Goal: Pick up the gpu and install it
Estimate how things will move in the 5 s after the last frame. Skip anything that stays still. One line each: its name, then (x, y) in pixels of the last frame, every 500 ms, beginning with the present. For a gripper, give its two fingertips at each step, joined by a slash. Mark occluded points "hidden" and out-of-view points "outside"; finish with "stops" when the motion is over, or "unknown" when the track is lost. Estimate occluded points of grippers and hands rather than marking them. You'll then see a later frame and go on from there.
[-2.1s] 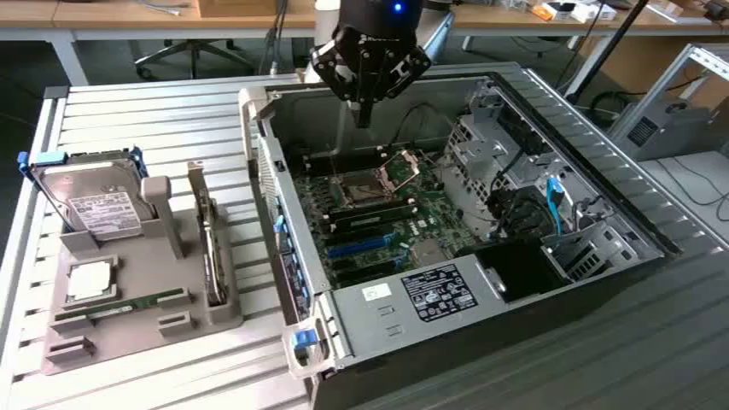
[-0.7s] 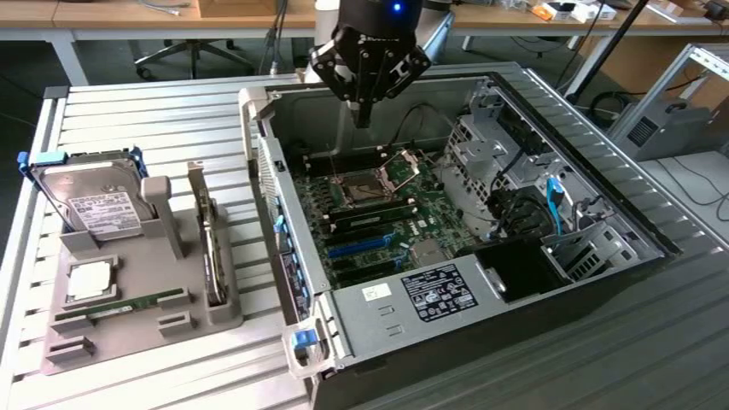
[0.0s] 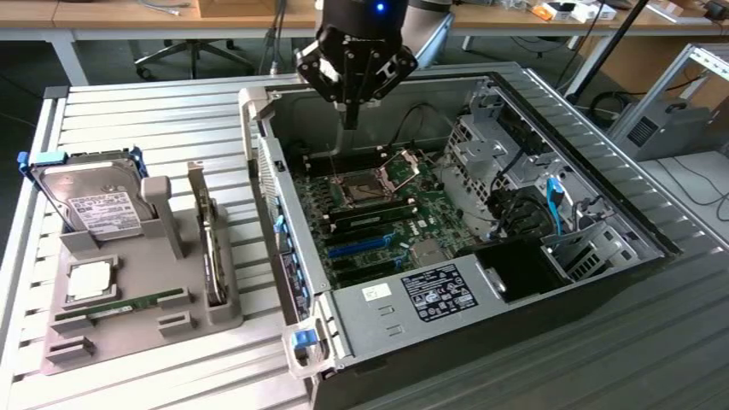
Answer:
gripper: (349, 120)/(349, 120) (338, 122)/(338, 122) (334, 122)/(333, 122) (329, 123)/(329, 123) (324, 123)/(323, 123) (317, 124)/(316, 124) (311, 125)/(310, 125) (303, 126)/(302, 126) (295, 127)/(295, 127) (288, 128)/(287, 128) (280, 129)/(280, 129)

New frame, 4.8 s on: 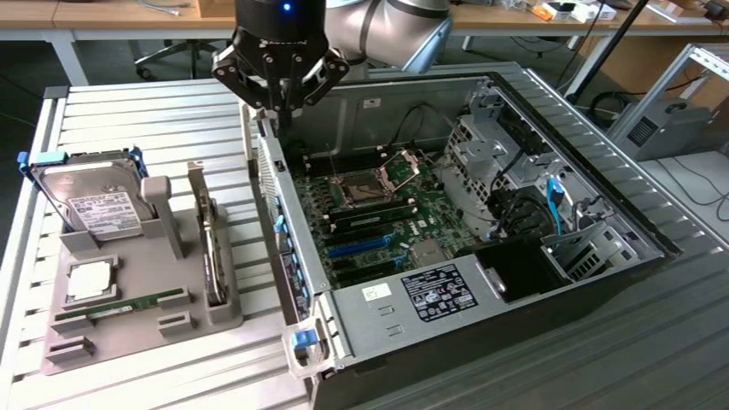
gripper: (283, 128)/(283, 128) (276, 129)/(275, 129) (269, 130)/(268, 130) (257, 131)/(256, 131) (248, 132)/(248, 133) (237, 134)/(237, 134) (227, 135)/(226, 135) (214, 137)/(213, 137) (202, 139)/(202, 139) (191, 141)/(191, 141) (189, 141)/(188, 141)

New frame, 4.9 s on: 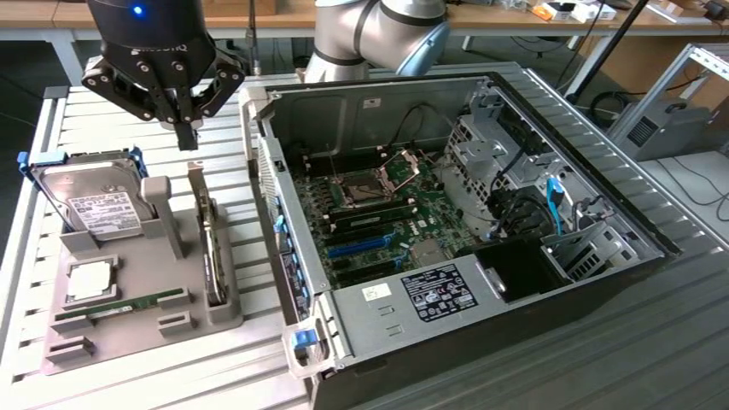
gripper: (189, 141)/(188, 141) (189, 141)/(188, 141) (189, 141)/(188, 141) (189, 145)/(188, 145) (188, 156)/(187, 156) (184, 163)/(183, 163) (180, 164)/(179, 164) (179, 164)/(179, 164) (179, 164)/(179, 164) (182, 164)/(176, 164) (196, 162)/(162, 165)

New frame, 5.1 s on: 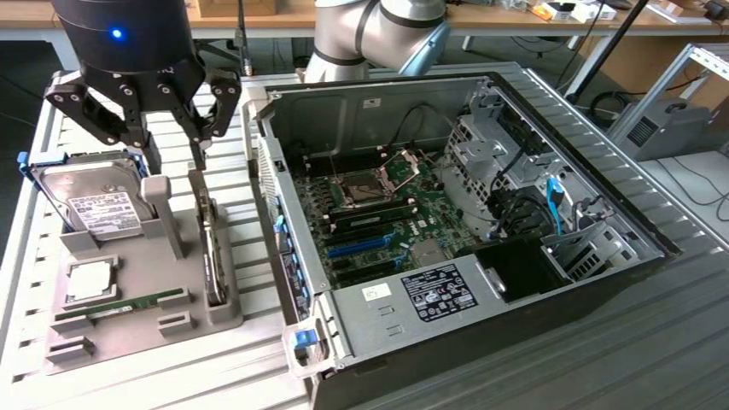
gripper: (199, 161)/(158, 165) (203, 160)/(154, 165) (204, 167)/(156, 171) (206, 176)/(160, 181) (208, 184)/(163, 189) (210, 191)/(166, 196) (211, 197)/(168, 203) (213, 203)/(170, 208) (214, 208)/(172, 213) (215, 214)/(174, 220) (217, 221)/(177, 226)

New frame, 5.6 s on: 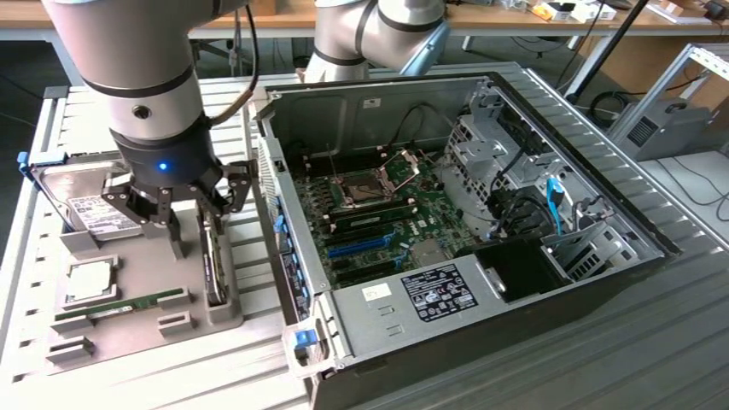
gripper: (218, 227)/(179, 232) (219, 232)/(181, 237) (220, 237)/(182, 242) (221, 239)/(183, 244) (221, 241)/(184, 247) (222, 244)/(184, 249) (222, 246)/(184, 252) (223, 248)/(185, 254) stops

